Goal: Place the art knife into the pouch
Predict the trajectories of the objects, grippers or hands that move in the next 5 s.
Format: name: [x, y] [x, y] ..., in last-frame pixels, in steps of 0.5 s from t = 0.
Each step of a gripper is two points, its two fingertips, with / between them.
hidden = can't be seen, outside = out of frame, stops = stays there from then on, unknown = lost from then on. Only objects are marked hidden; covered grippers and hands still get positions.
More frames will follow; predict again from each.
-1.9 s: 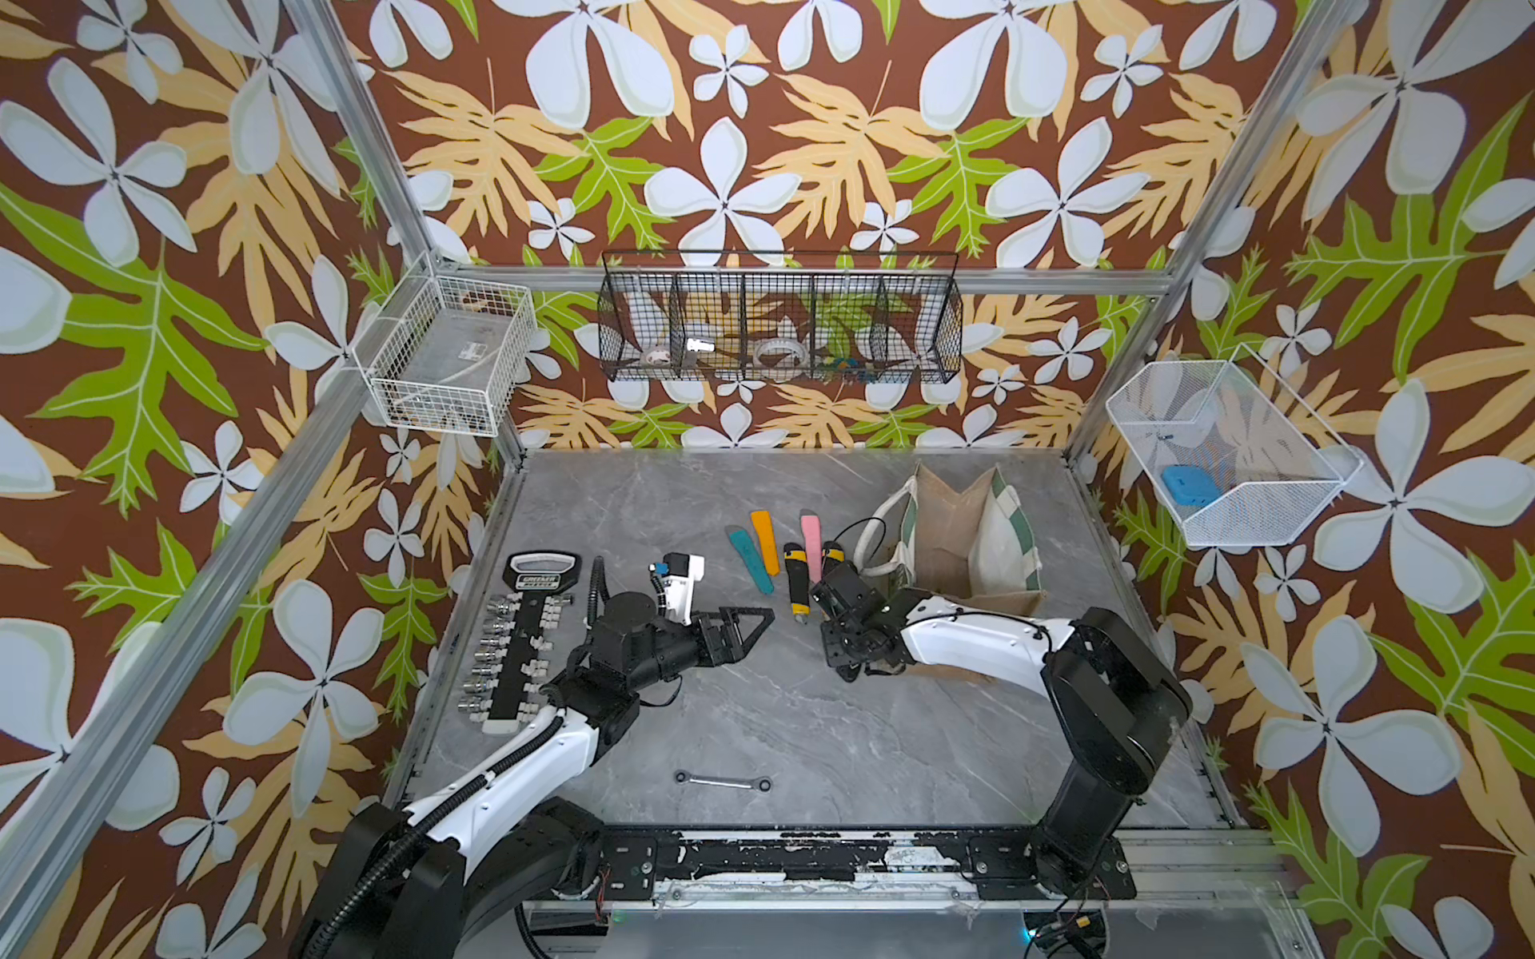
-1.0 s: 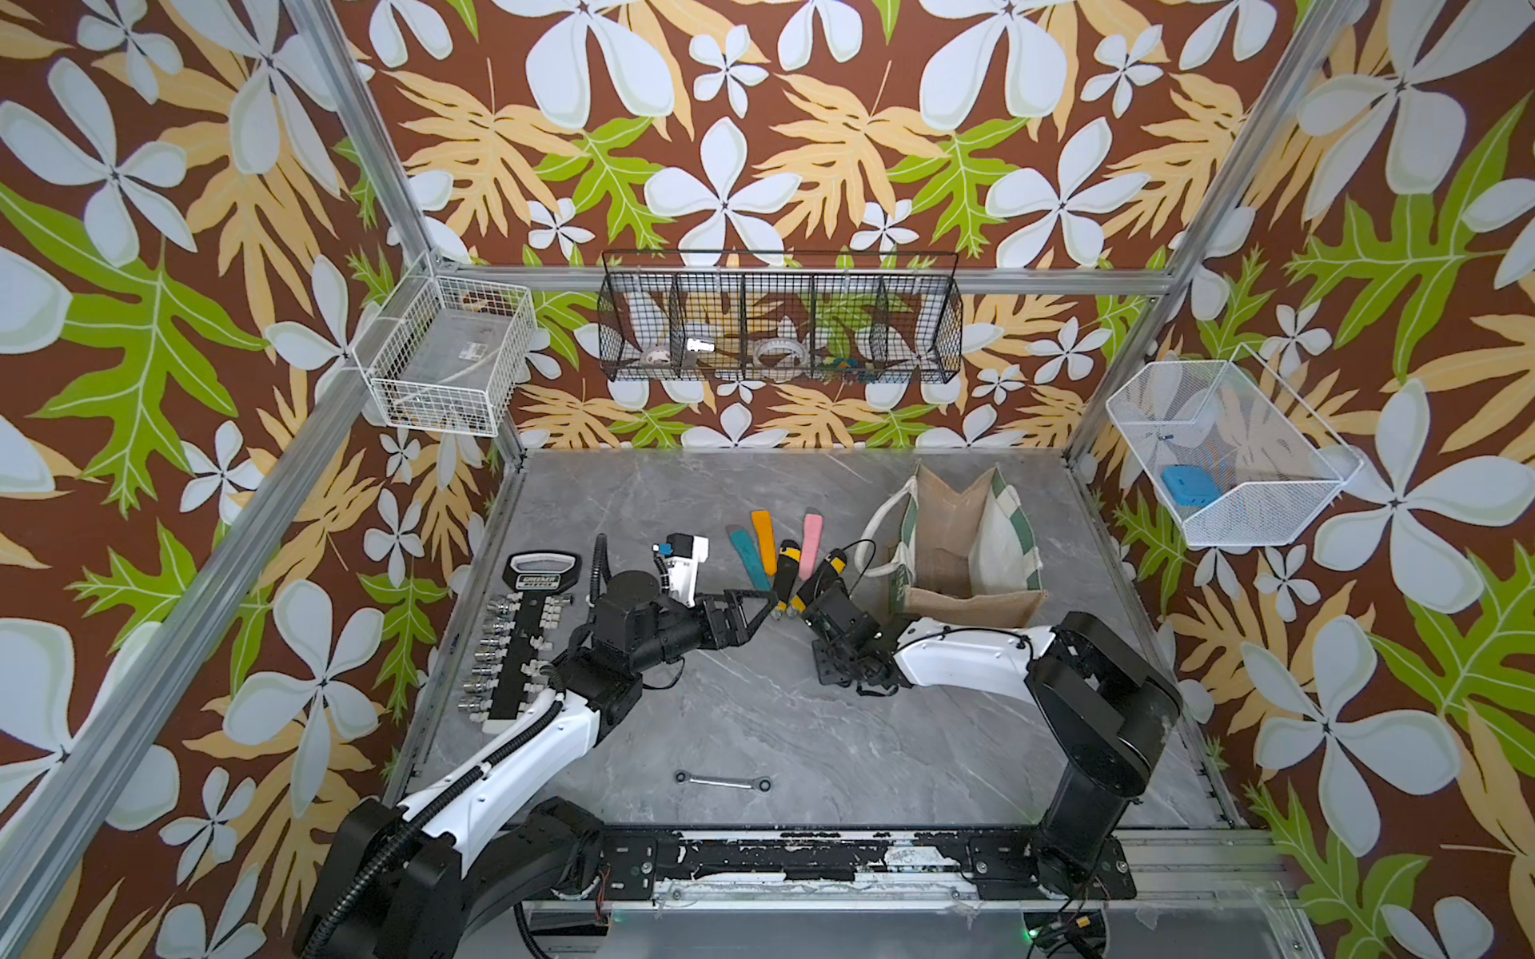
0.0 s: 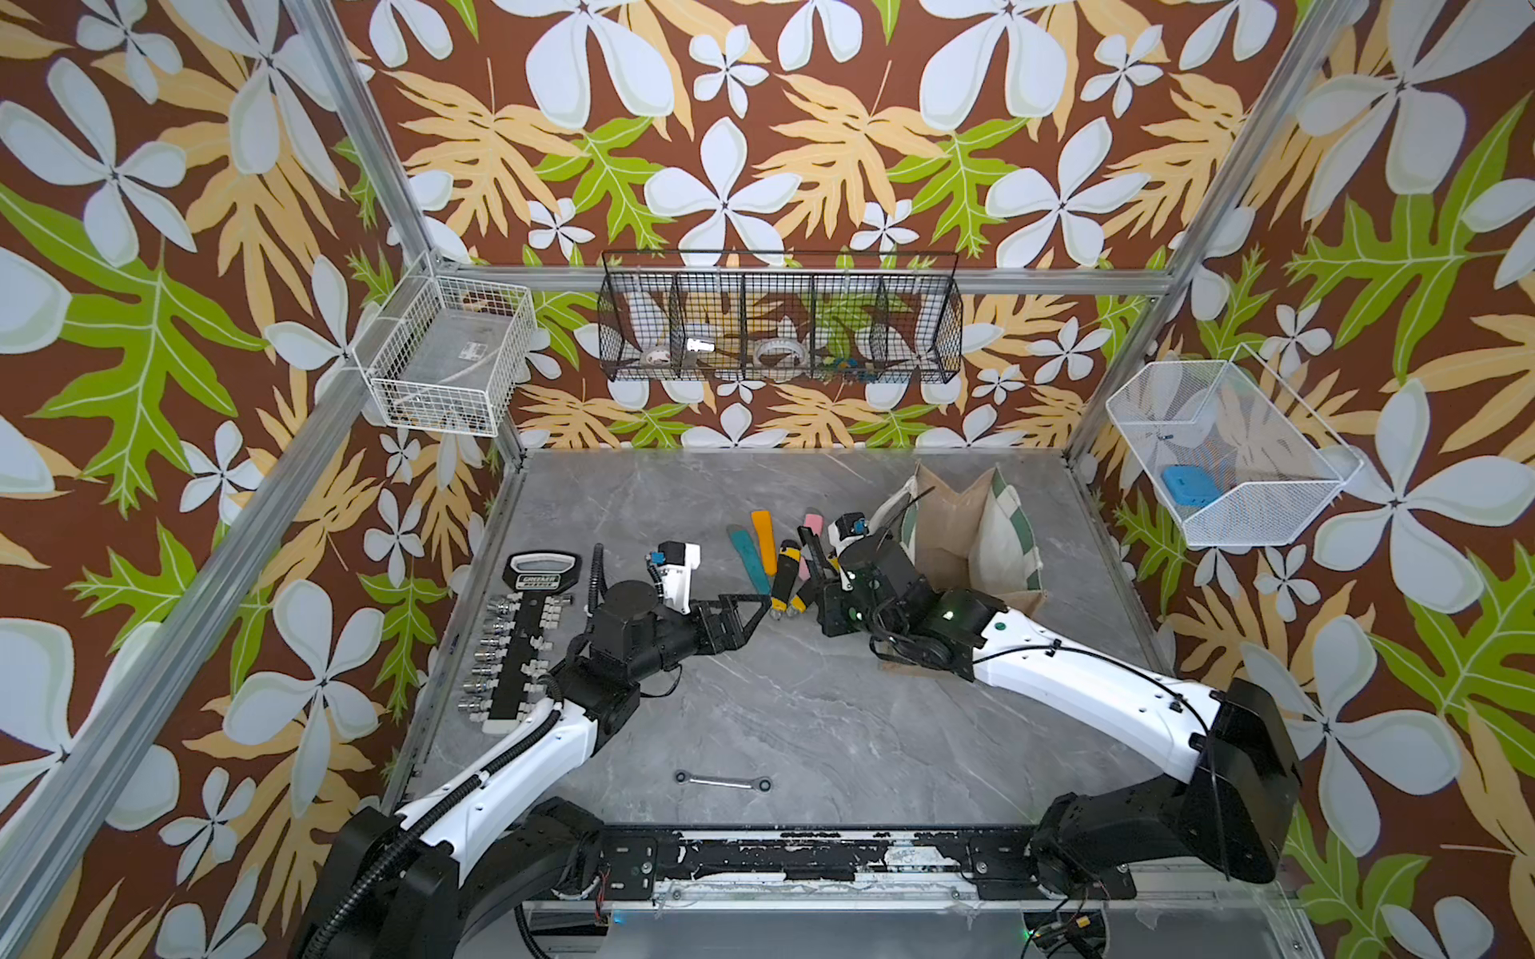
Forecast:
dark grey art knife: [818, 571] [900, 519] [940, 504] [935, 520] hidden hidden hidden hidden hidden hidden hidden
robot's left gripper: [731, 605]/[768, 600] [734, 604]/[770, 600] [735, 603]/[771, 598] [735, 606]/[770, 600] [736, 609]/[772, 603] [741, 607]/[775, 599] [765, 582]/[792, 574] [781, 567]/[806, 558] [784, 574]/[809, 567] [777, 568]/[804, 567] [774, 567]/[802, 569]
robot's right gripper: [816, 593]/[827, 591] [874, 531]/[888, 529] [943, 526]/[958, 526] [939, 537]/[953, 537] [902, 544]/[971, 541] [899, 536]/[965, 531] [885, 565]/[943, 554] [890, 595]/[944, 583] [900, 597]/[956, 588] stops

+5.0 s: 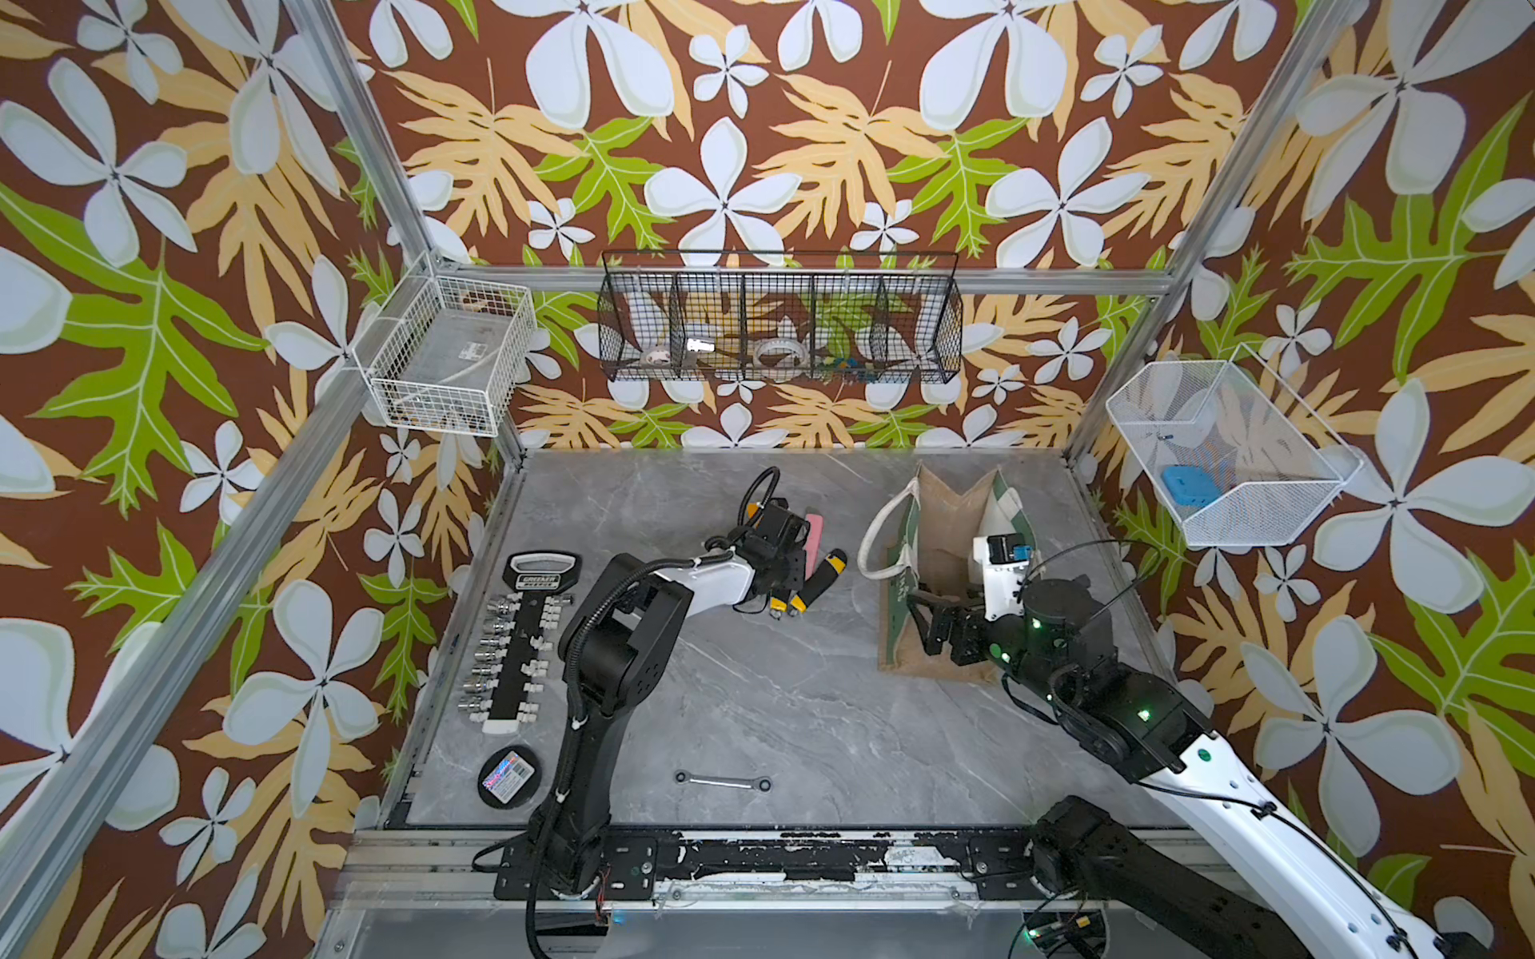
black and yellow art knife: [784, 575] [781, 577] [778, 579] [791, 561] [867, 525] [927, 530] [962, 537] hidden [935, 585] hidden hidden
robot's left gripper: [774, 568]/[802, 570] [773, 566]/[794, 568] [768, 575]/[789, 578] [786, 543]/[809, 546] [869, 497]/[894, 505] [959, 493]/[984, 504] [970, 526]/[992, 536] [953, 511]/[1010, 535] [883, 482]/[944, 503] [745, 540]/[803, 548] [699, 610]/[744, 605]
robot's right gripper: [909, 599]/[965, 590] [913, 596]/[969, 589] [916, 590]/[972, 586] [907, 586]/[960, 579] [935, 561]/[994, 555] [971, 575]/[1032, 574] [970, 577]/[1030, 578] [956, 581]/[1023, 580] [949, 572]/[1013, 569] [880, 544]/[935, 536] [779, 562]/[822, 552]

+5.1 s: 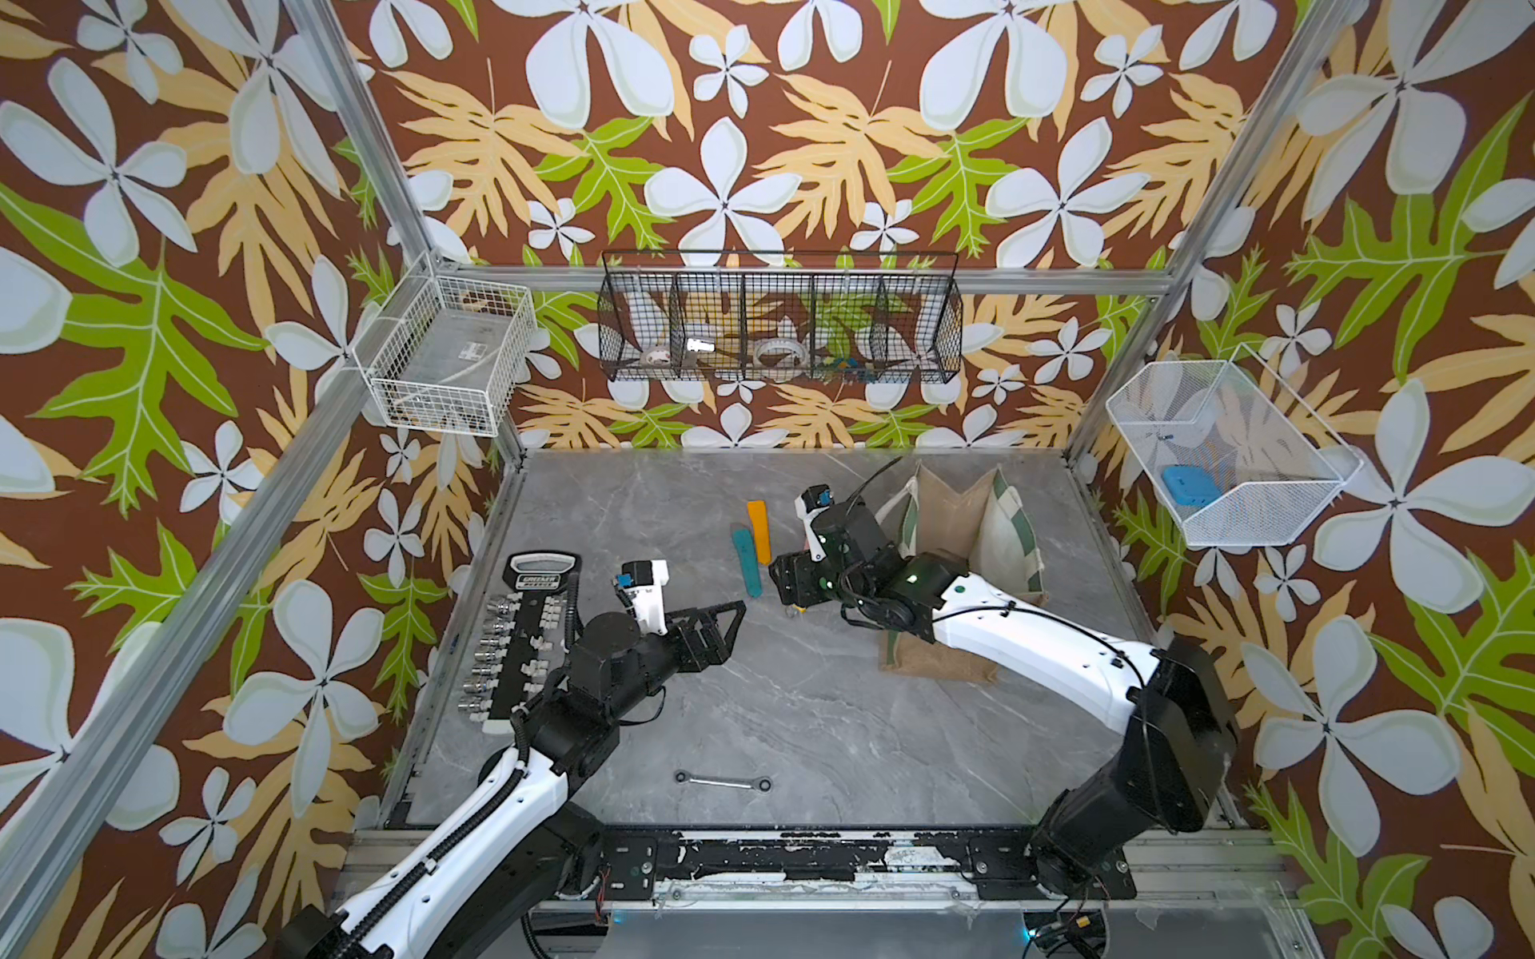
black and yellow art knife: [818, 580] hidden hidden [818, 580] [822, 584] [827, 589] [824, 574] [809, 529] [848, 478] [914, 448] [967, 427]
robot's right gripper: [772, 570]/[814, 560] [785, 588]/[824, 586] [800, 589]/[833, 590] [811, 571]/[839, 574] [814, 569]/[840, 569] [822, 573]/[838, 574] [809, 561]/[824, 561] [786, 506]/[802, 505] [825, 460]/[843, 459] [909, 418]/[928, 419] [955, 396]/[976, 397]

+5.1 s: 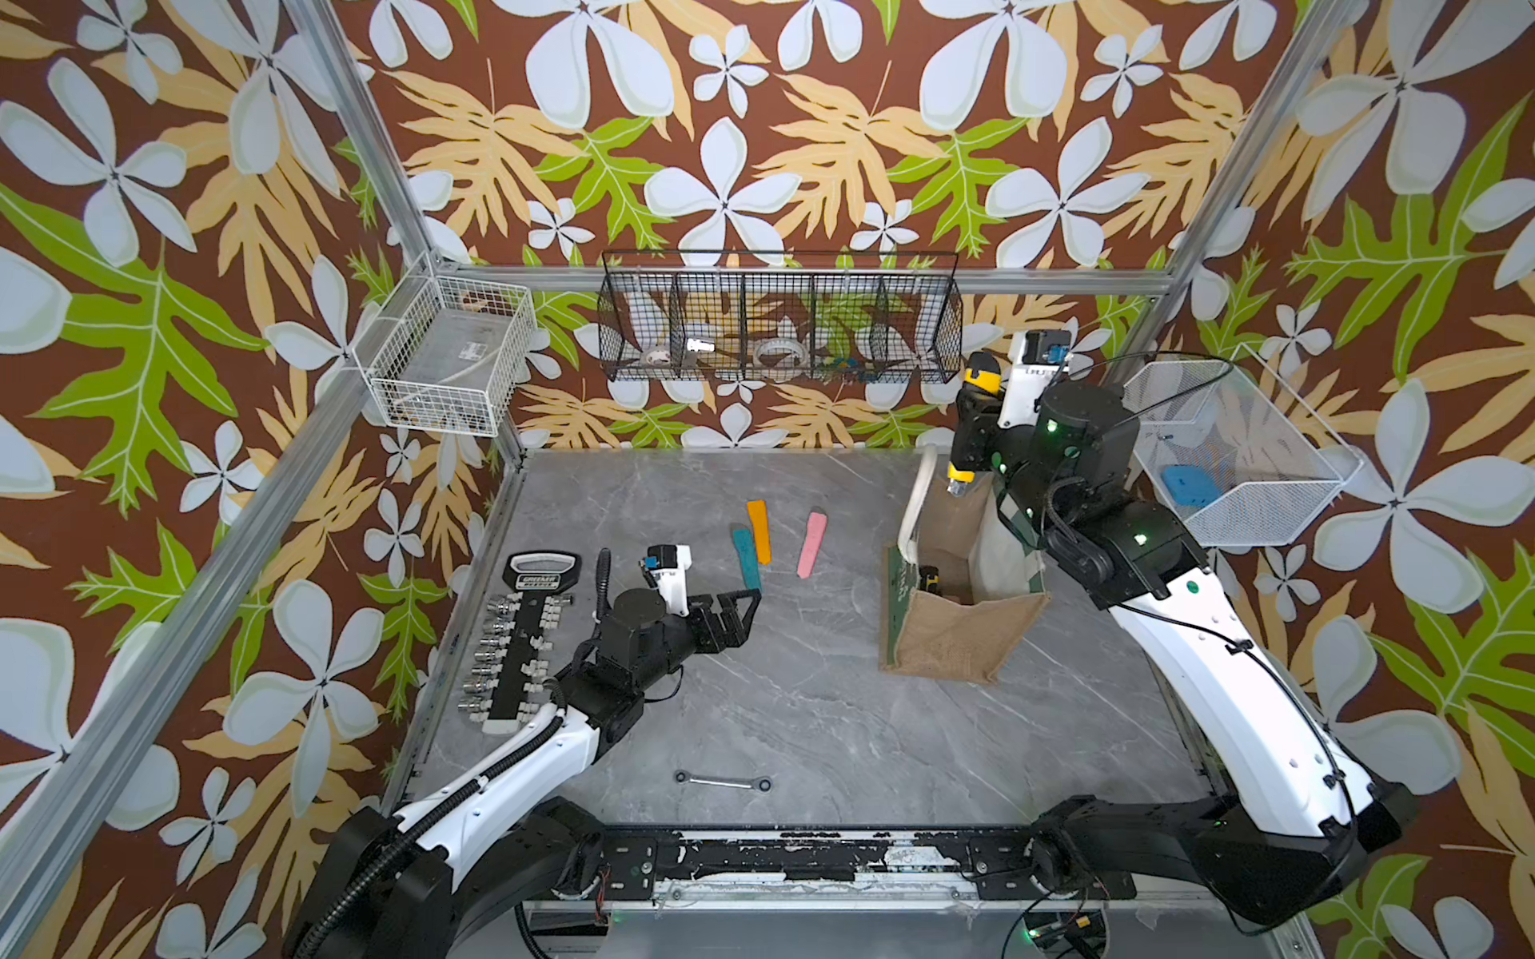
black and yellow art knife: [974, 424] [967, 484] [951, 532] [938, 571] [938, 571] hidden hidden hidden hidden hidden hidden
robot's right gripper: [960, 396]/[982, 397] [966, 465]/[985, 468] [948, 505]/[980, 511] [941, 491]/[1000, 503] [884, 472]/[942, 472] [797, 480]/[845, 474] [761, 499]/[795, 495] [788, 519]/[816, 519] [810, 525]/[830, 526] stops

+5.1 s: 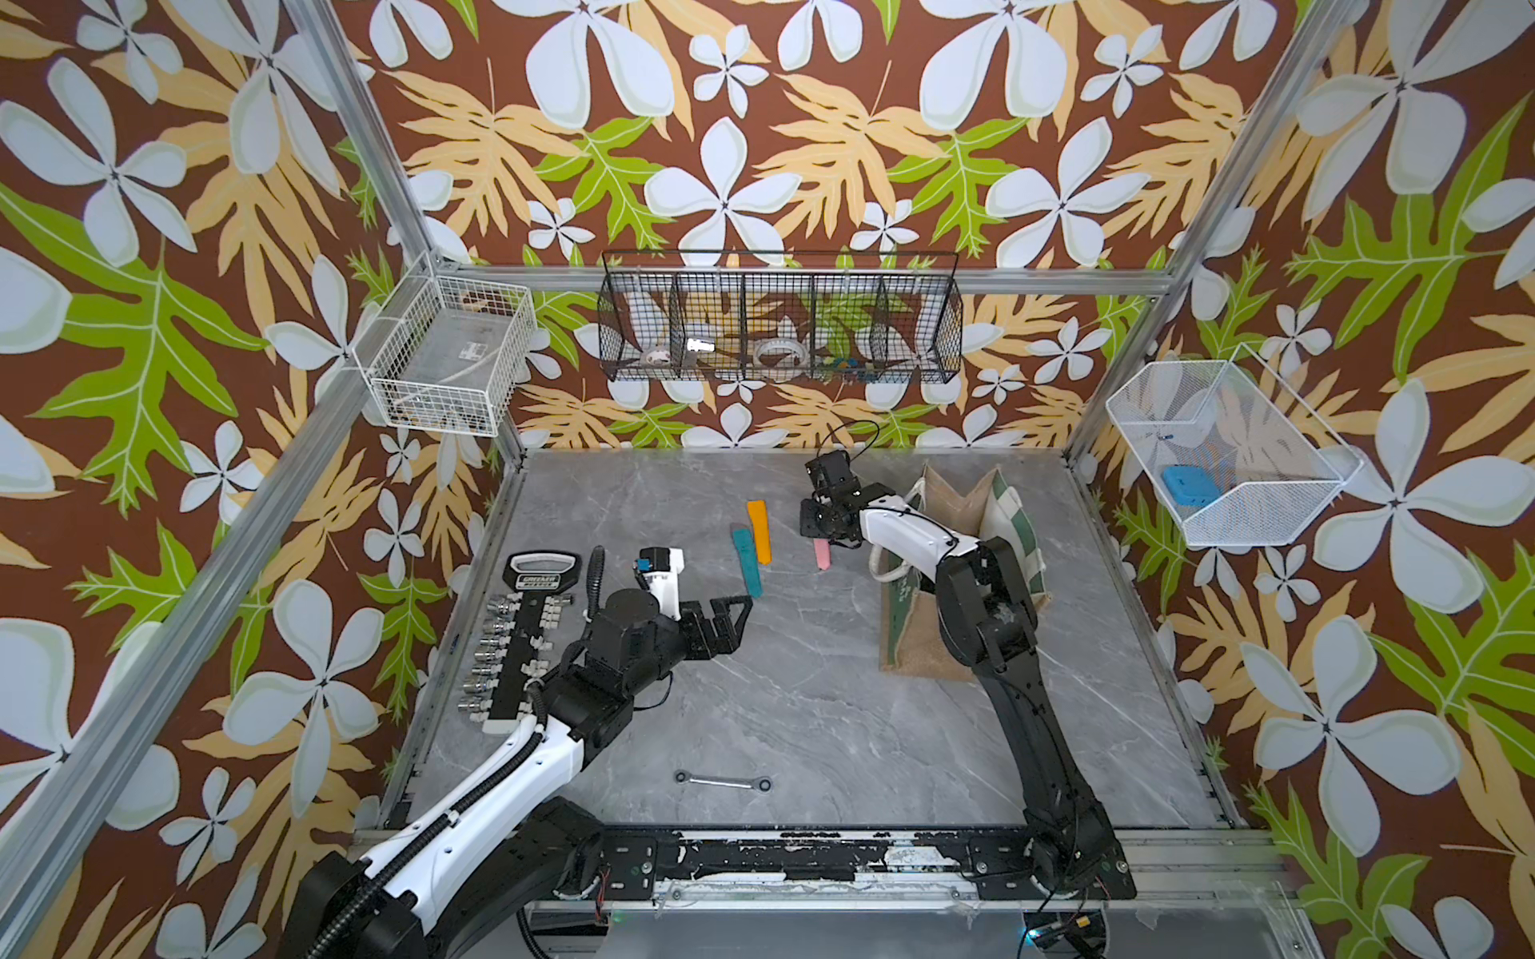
pink art knife: [820, 537] [823, 532] [830, 517] [867, 530] [904, 543] [928, 554] hidden hidden hidden hidden hidden
robot's left gripper: [700, 605]/[749, 601] [703, 606]/[751, 602] [706, 605]/[753, 600] [708, 607]/[755, 602] [710, 606]/[757, 602] [717, 605]/[763, 600] [735, 577]/[781, 572] [727, 553]/[779, 547] [731, 552]/[771, 548] [730, 557]/[761, 555] [731, 559]/[755, 557]
robot's right gripper: [811, 525]/[823, 526] [822, 531]/[825, 531] [811, 470]/[814, 470] [875, 442]/[879, 442] [926, 499]/[930, 500] [898, 512]/[955, 519] [911, 528]/[976, 529] [904, 563]/[965, 558] [898, 576]/[956, 570] [900, 584]/[957, 579] [905, 594]/[961, 592]

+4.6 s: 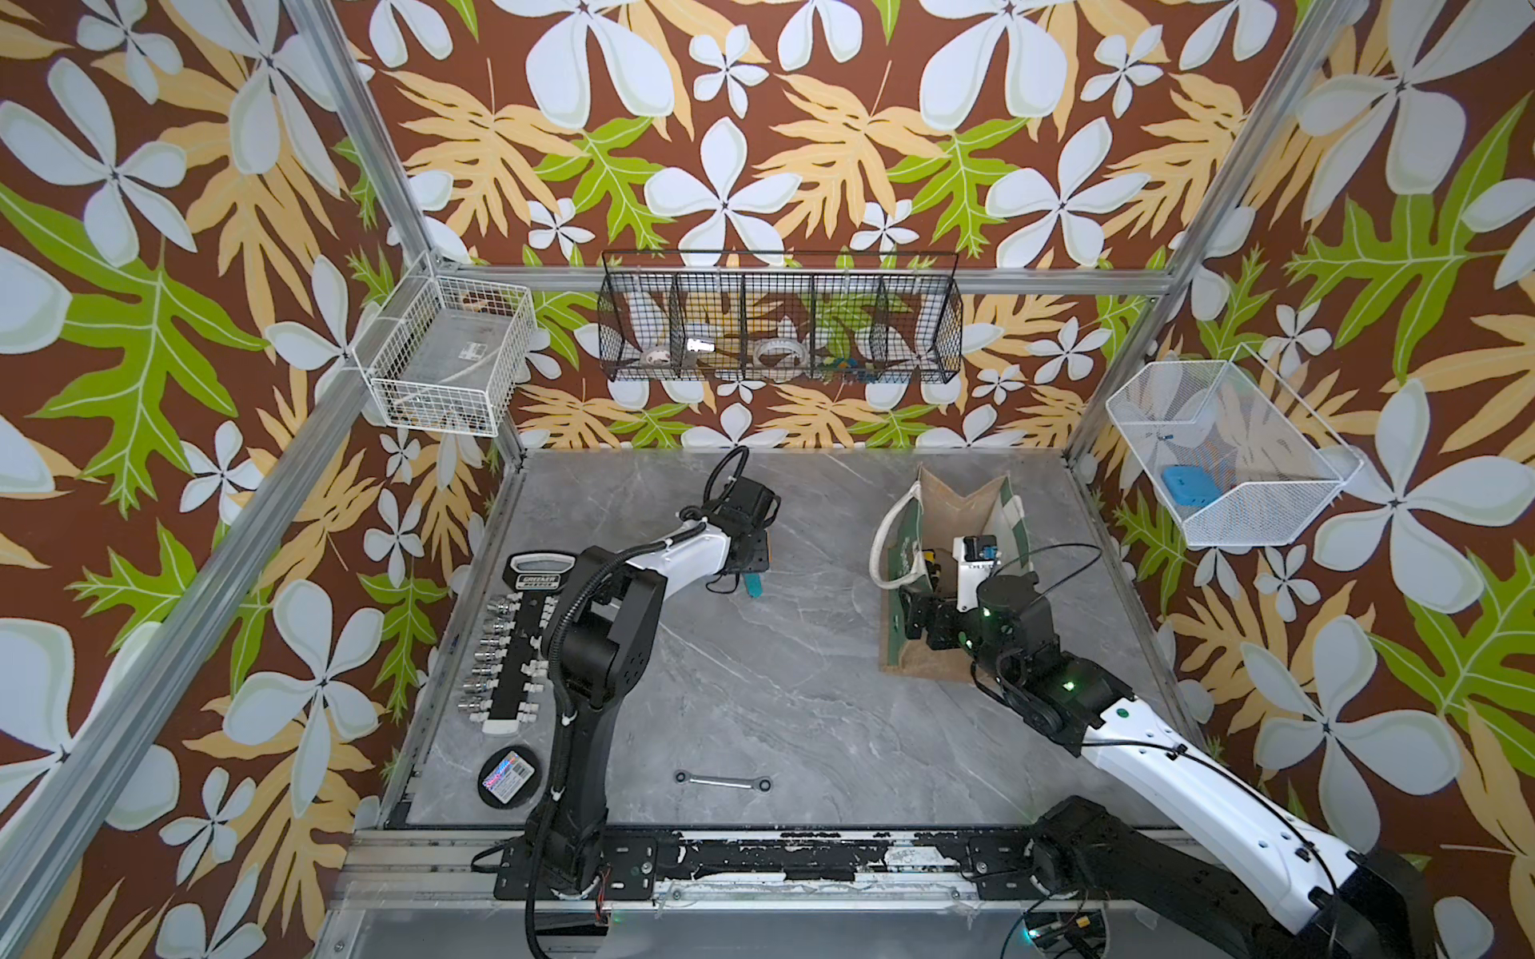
teal art knife: [746, 561] [746, 561] [745, 563] [744, 565] [752, 560] [772, 544] [821, 522] [909, 527] [942, 540] [952, 547] hidden
robot's left gripper: [730, 559]/[756, 557] [730, 561]/[753, 559] [730, 558]/[750, 557] [736, 559]/[751, 557] [735, 560]/[751, 559] [751, 544]/[768, 543] [814, 514]/[833, 516] [914, 510]/[933, 515] [952, 539]/[970, 543] [935, 531]/[991, 546] [870, 490]/[934, 502]
robot's right gripper: [900, 591]/[957, 588] [906, 596]/[962, 595] [906, 596]/[962, 596] [908, 593]/[964, 593] [908, 590]/[963, 589] [909, 581]/[962, 575] [942, 563]/[1003, 554] [986, 560]/[1054, 564] [994, 565]/[1063, 574] [994, 569]/[1064, 578] [973, 566]/[1042, 571]

